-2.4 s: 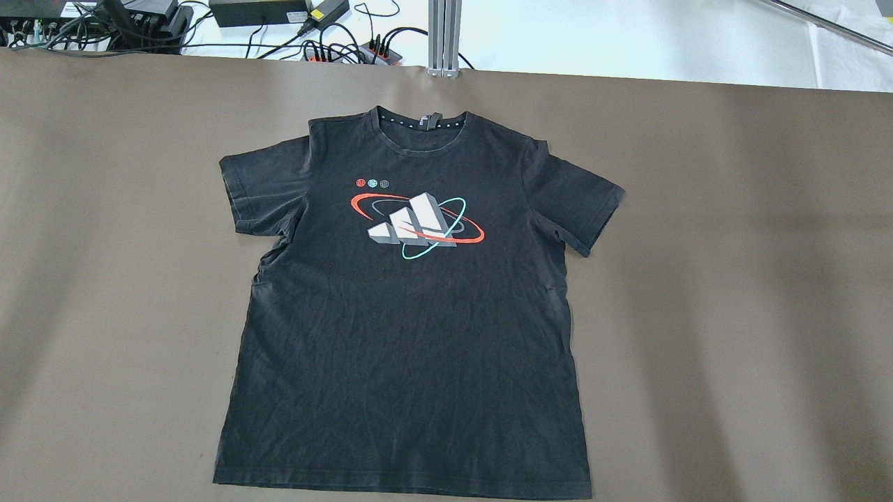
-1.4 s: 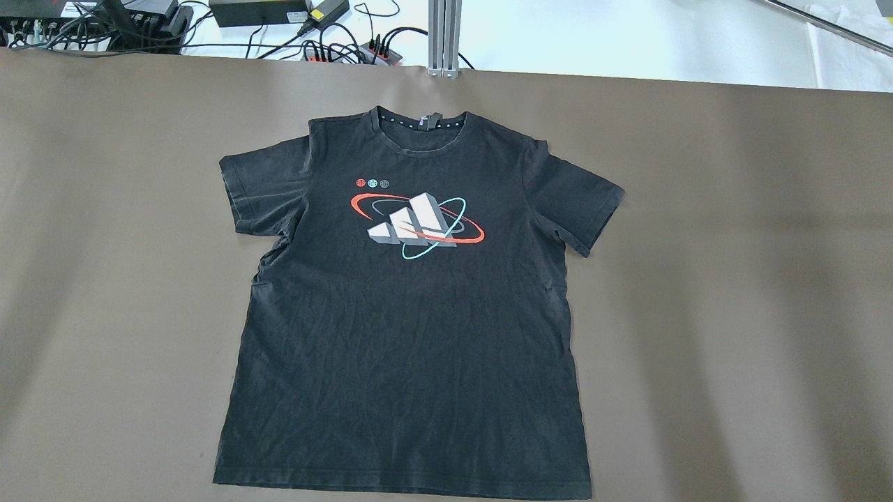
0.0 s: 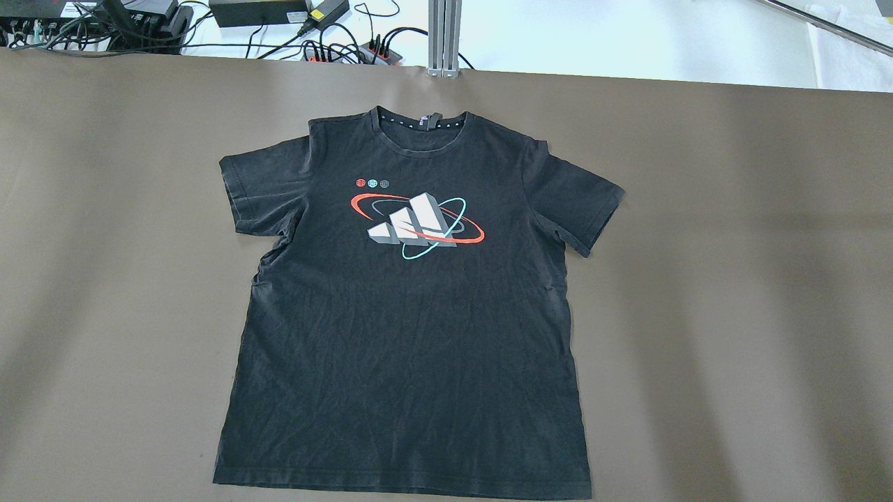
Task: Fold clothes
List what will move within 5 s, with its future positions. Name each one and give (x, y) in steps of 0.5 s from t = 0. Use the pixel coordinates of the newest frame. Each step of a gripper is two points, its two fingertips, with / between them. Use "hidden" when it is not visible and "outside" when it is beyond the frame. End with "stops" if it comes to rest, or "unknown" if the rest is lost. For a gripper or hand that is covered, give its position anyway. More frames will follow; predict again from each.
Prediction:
robot's left gripper: outside outside/(0, 90) (70, 97)/(121, 109) (145, 99)/(189, 101) (170, 98)/(214, 97) (189, 99)/(233, 98) (193, 97)/(237, 96) stops
robot's right gripper: outside outside (834, 172)/(887, 157) (727, 175)/(775, 170) (662, 180)/(704, 179) (617, 181)/(658, 180) (601, 186)/(642, 185) (602, 187)/(643, 186) (596, 194)/(637, 192) (597, 196)/(637, 194) (594, 192)/(631, 190)

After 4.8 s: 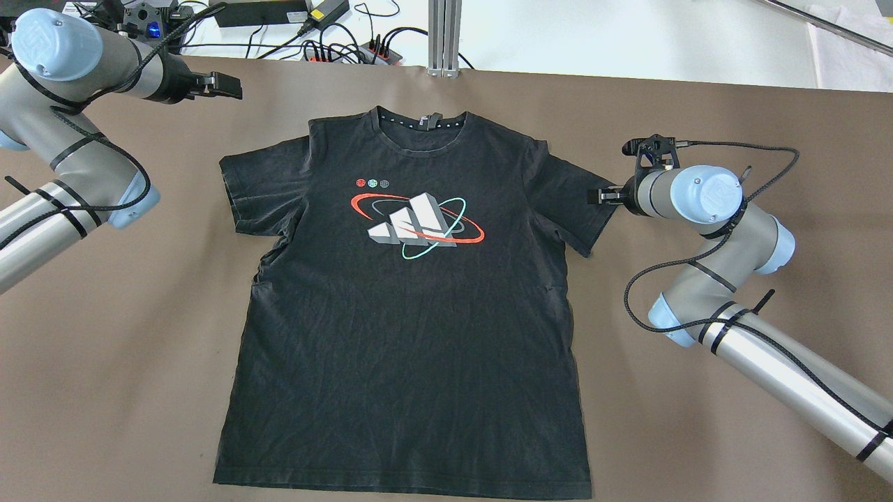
robot's right gripper: (596, 194)/(635, 193) (595, 190)/(625, 189) (605, 187)/(607, 187) (588, 174)/(589, 174) (540, 143)/(542, 143) (496, 157)/(497, 157) (485, 170)/(494, 170) (477, 161)/(519, 161) (515, 133)/(559, 130) (543, 141)/(585, 129) (559, 159)/(600, 148)

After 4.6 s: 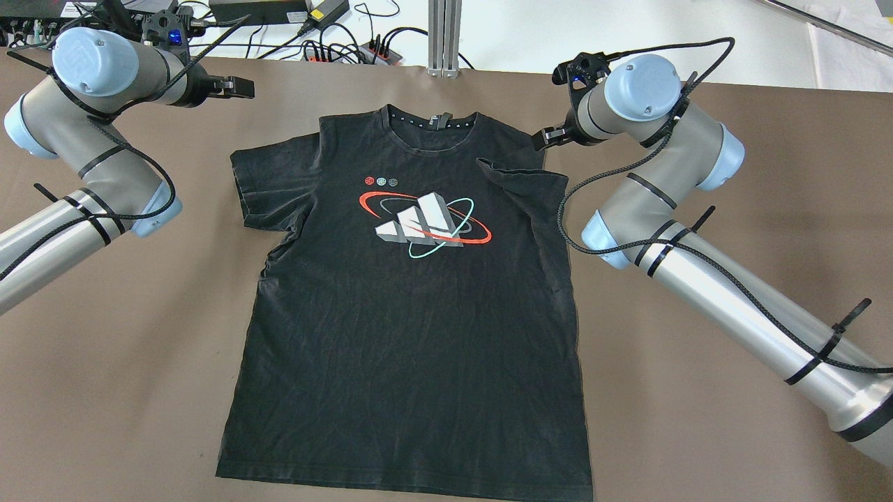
robot's right gripper: (547, 144)/(589, 132) (558, 168)/(599, 158) (547, 182)/(588, 178) (555, 182)/(574, 180) (553, 175)/(555, 175) (539, 175)/(541, 175) (509, 205)/(510, 205) (515, 219)/(516, 219) (511, 243)/(513, 242) (505, 256)/(533, 251) (510, 232)/(554, 226)

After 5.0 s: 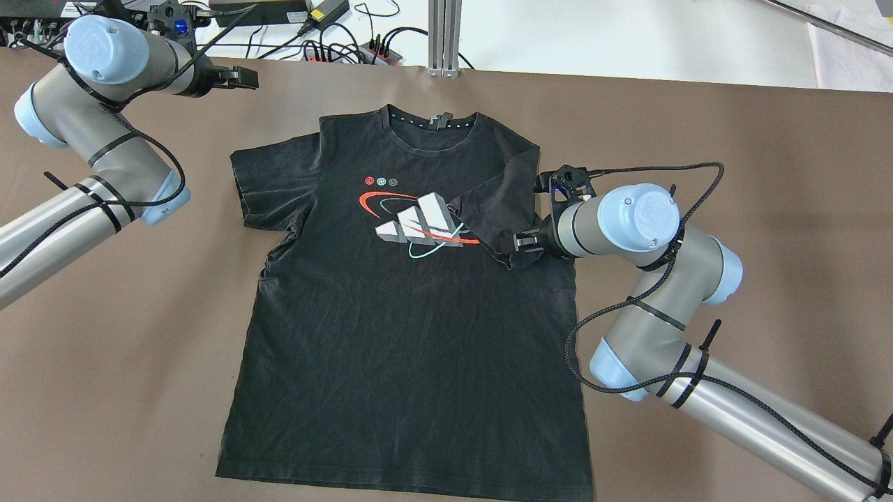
robot's left gripper: (209, 84)/(254, 84) (209, 83)/(255, 83) (208, 82)/(253, 82) (205, 80)/(251, 80) (205, 79)/(251, 79) (204, 79)/(250, 79) (203, 80)/(248, 80) (203, 80)/(248, 80) (212, 81)/(256, 81) (228, 111)/(270, 113) (227, 142)/(266, 147)
robot's right gripper: (510, 233)/(553, 227) (509, 181)/(552, 188) (510, 156)/(550, 167) (519, 152)/(557, 162) (520, 149)/(553, 158) (533, 152)/(537, 153) (539, 140)/(540, 140) (546, 125)/(548, 126) (531, 117)/(564, 122) (518, 103)/(560, 110) (511, 97)/(553, 105)

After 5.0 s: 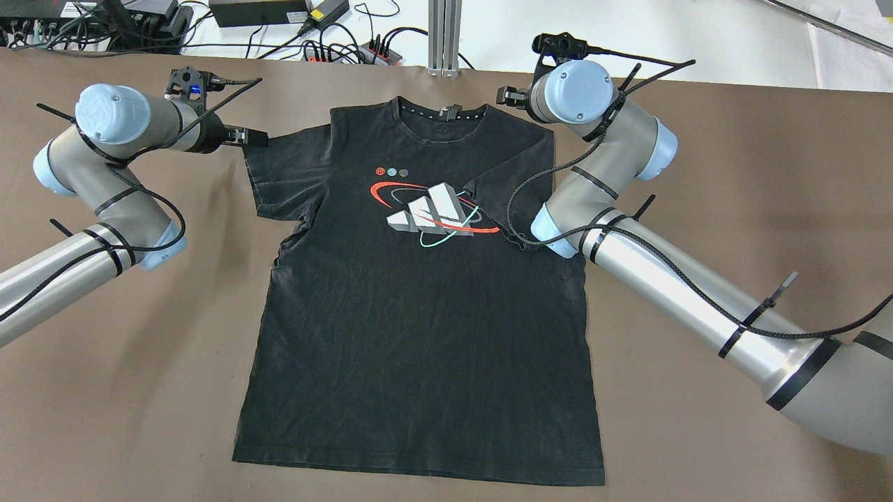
robot's left gripper: (227, 142)/(266, 147) (228, 148)/(267, 155) (237, 145)/(270, 151) (241, 146)/(270, 151) (248, 147)/(263, 150) (255, 144)/(256, 144) (274, 126)/(274, 126) (329, 141)/(330, 141) (378, 148)/(379, 148) (401, 146)/(402, 146) (398, 147)/(400, 147)

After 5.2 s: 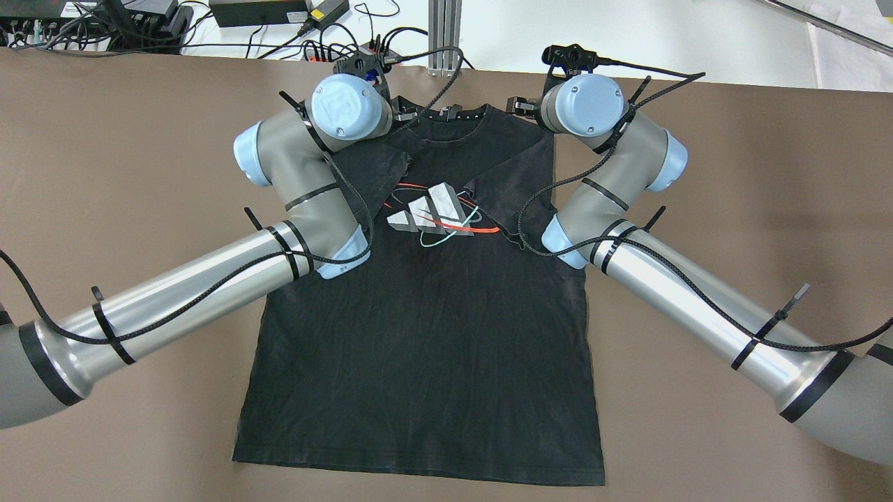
robot's left gripper: (380, 134)/(404, 130) (336, 107)/(380, 104) (322, 120)/(363, 119) (322, 121)/(363, 120) (334, 118)/(364, 117) (350, 118)/(350, 118) (334, 108)/(335, 108) (321, 112)/(345, 111) (317, 120)/(352, 119) (330, 122)/(344, 122) (333, 123)/(339, 123)

